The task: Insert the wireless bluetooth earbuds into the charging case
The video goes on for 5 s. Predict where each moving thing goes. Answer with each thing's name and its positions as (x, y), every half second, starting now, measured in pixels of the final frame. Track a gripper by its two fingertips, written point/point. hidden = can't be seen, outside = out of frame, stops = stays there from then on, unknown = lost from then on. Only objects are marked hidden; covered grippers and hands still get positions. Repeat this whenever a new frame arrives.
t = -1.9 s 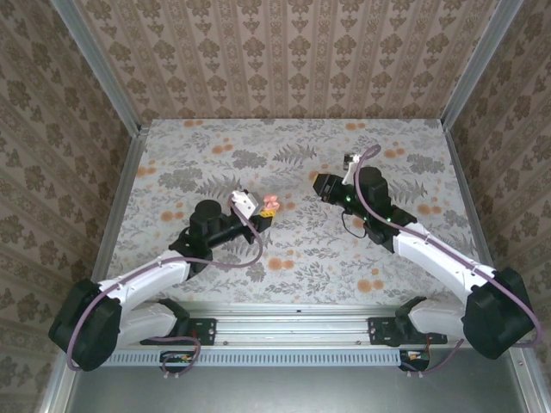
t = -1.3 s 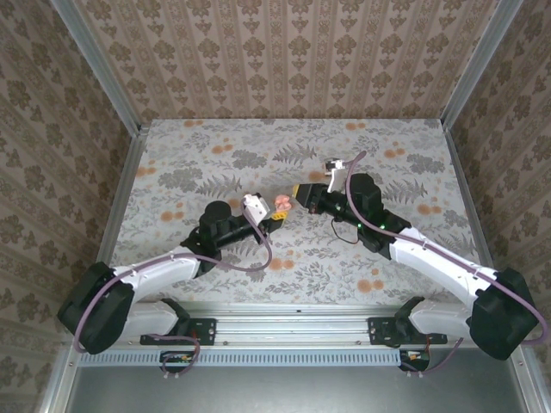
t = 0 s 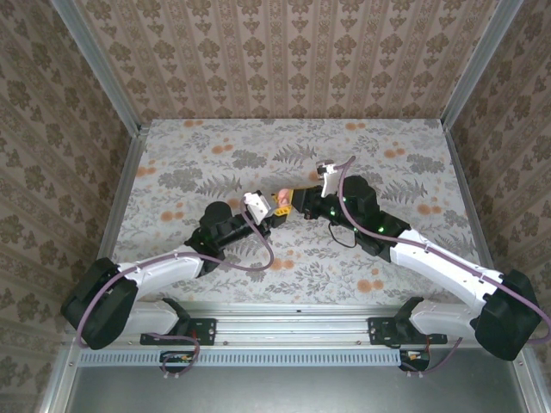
pink charging case: (285, 197) (285, 195) (285, 195) (285, 195) (285, 195) (285, 195) (278, 196) (270, 198) (263, 203) (264, 207) (266, 211)
pink earbud: hidden hidden hidden hidden hidden (289, 197) (282, 198) (275, 200) (267, 204) (269, 210) (270, 213)
robot's left gripper: (287, 201)/(290, 206) (287, 198)/(290, 204) (287, 199)/(290, 204) (287, 198)/(290, 203) (287, 198)/(290, 203) (287, 199)/(290, 204) (285, 199)/(288, 204) (271, 200)/(275, 205) (264, 205)/(268, 211) (266, 211)/(269, 216) (268, 215)/(270, 221)
robot's right gripper: (290, 192)/(293, 191) (289, 193)/(293, 192) (287, 194)/(292, 193) (285, 195)/(291, 193) (287, 192)/(296, 189) (299, 191)/(309, 188) (303, 203)/(312, 196) (300, 211)/(310, 201) (295, 218)/(307, 199) (292, 228)/(299, 204) (283, 224)/(285, 199)

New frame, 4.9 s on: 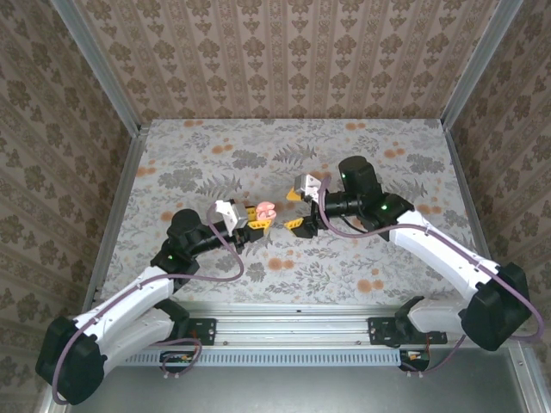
pink charging case: (266, 211) (267, 211) (267, 211) (268, 214) (269, 218) (269, 219) (270, 220) (270, 218) (270, 218) (274, 217) (295, 210)
robot's left gripper: (268, 215)/(270, 220) (269, 215)/(271, 220) (269, 214)/(271, 220) (270, 215)/(272, 221) (272, 218)/(274, 224) (272, 218)/(274, 224) (273, 221)/(275, 226) (272, 217)/(275, 224) (273, 218)/(275, 224) (273, 217)/(276, 225) (265, 201)/(279, 225)
robot's right gripper: (285, 224)/(288, 199) (276, 228)/(275, 204) (273, 232)/(269, 210) (279, 228)/(275, 206) (279, 220)/(278, 203) (278, 220)/(276, 210) (277, 222)/(276, 215) (279, 226)/(275, 209) (275, 225)/(272, 214) (277, 220)/(276, 215) (299, 211)/(299, 208)

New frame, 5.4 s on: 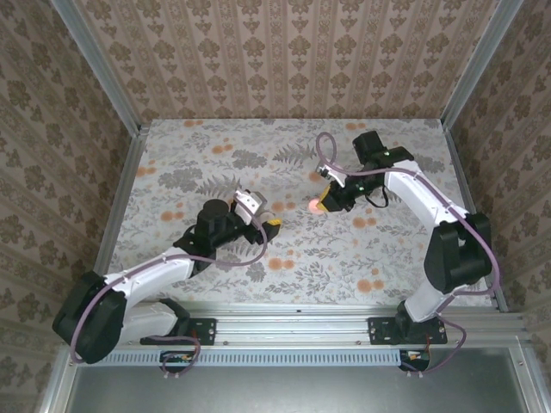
pink charging case: (317, 206) (344, 214) (362, 220) (365, 223) stops
robot's left gripper: (261, 201)/(279, 219) (256, 196)/(275, 211) (247, 197)/(267, 209) (243, 196)/(264, 208) (243, 196)/(263, 207) (236, 194)/(257, 204) (215, 199)/(237, 197) (203, 209)/(222, 204) (236, 196)/(255, 198) (255, 207)/(273, 212) (257, 216)/(274, 222)
robot's right gripper: (319, 206)/(320, 203) (345, 212)/(347, 211) (362, 218)/(364, 217) (365, 224)/(368, 223) (366, 223)/(373, 220) (367, 217)/(376, 213) (341, 196)/(357, 190) (309, 196)/(328, 196) (316, 196)/(334, 201) (326, 201)/(344, 208) (329, 204)/(346, 210)

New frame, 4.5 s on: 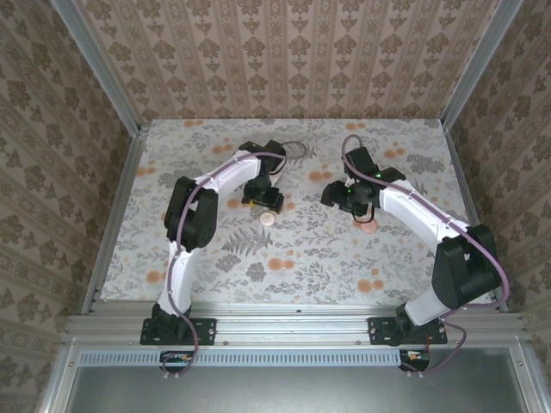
white charging case: (267, 219) (264, 219) (263, 221) (263, 224) hidden hidden hidden hidden hidden (305, 227) (306, 227)
robot's left gripper: (255, 207)/(273, 213) (257, 216)/(274, 222) (258, 219)/(271, 224) (264, 220)/(272, 228) (288, 226)/(289, 239) (297, 228)/(296, 242) (299, 227)/(298, 241) (300, 226)/(299, 240) (302, 225)/(301, 239) (302, 222)/(302, 242) (288, 196)/(294, 222)
robot's right gripper: (327, 201)/(344, 208) (329, 204)/(346, 210) (330, 203)/(346, 210) (332, 200)/(345, 208) (322, 211)/(329, 218) (308, 231)/(315, 237) (303, 230)/(309, 237) (301, 230)/(306, 236) (299, 233)/(303, 238) (299, 233)/(302, 235) (313, 215)/(315, 215)

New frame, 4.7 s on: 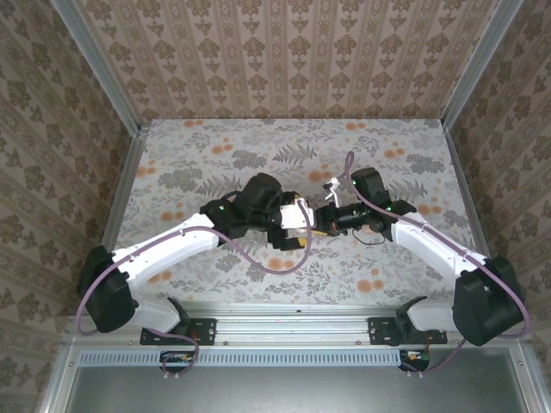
white charging case: (305, 227) (307, 227) (309, 227) (311, 227) (309, 227) (303, 227) (296, 223) (298, 224) (297, 224) (295, 215) (292, 207)
robot's left gripper: (302, 208)/(305, 239) (288, 199)/(293, 222) (298, 214)/(298, 233) (304, 219)/(302, 234) (305, 227)/(304, 231) (294, 224)/(294, 228) (291, 223)/(291, 227) (291, 224)/(291, 228) (291, 220)/(291, 232) (281, 202)/(285, 223) (284, 202)/(287, 220)
robot's right gripper: (302, 227)/(305, 228) (315, 214)/(316, 212) (316, 230)/(316, 225) (314, 234)/(314, 229) (314, 235)/(313, 228) (322, 233)/(325, 212) (309, 231)/(312, 212) (300, 233)/(301, 218) (298, 228)/(298, 222) (300, 218)/(300, 212) (297, 207)/(297, 201)

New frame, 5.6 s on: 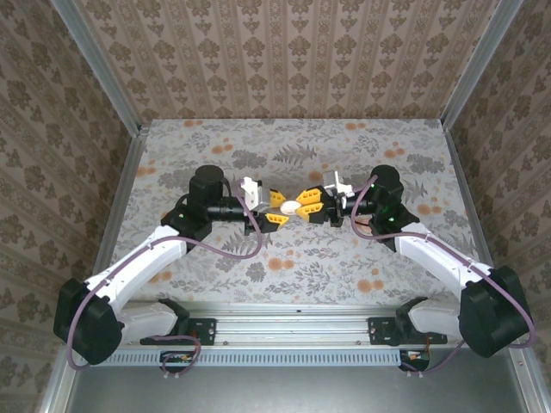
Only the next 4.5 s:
white charging case: (291, 207) (290, 207) (291, 207) (292, 208) (291, 208) (283, 203) (272, 196) (251, 185) (200, 171) (182, 177)
robot's left gripper: (287, 205)/(288, 219) (290, 203)/(290, 216) (290, 207)/(291, 213) (290, 208)/(290, 213) (291, 211)/(291, 217) (290, 213)/(290, 218) (280, 207)/(281, 213) (251, 189)/(254, 193) (199, 178)/(203, 179) (182, 186)/(186, 186)
robot's right gripper: (296, 209)/(296, 203) (296, 210)/(296, 203) (296, 209)/(296, 203) (294, 217)/(292, 201) (293, 212)/(292, 196) (293, 197)/(294, 182) (295, 184)/(299, 170) (292, 158)/(302, 153) (278, 161)/(291, 168) (254, 183)/(260, 191)

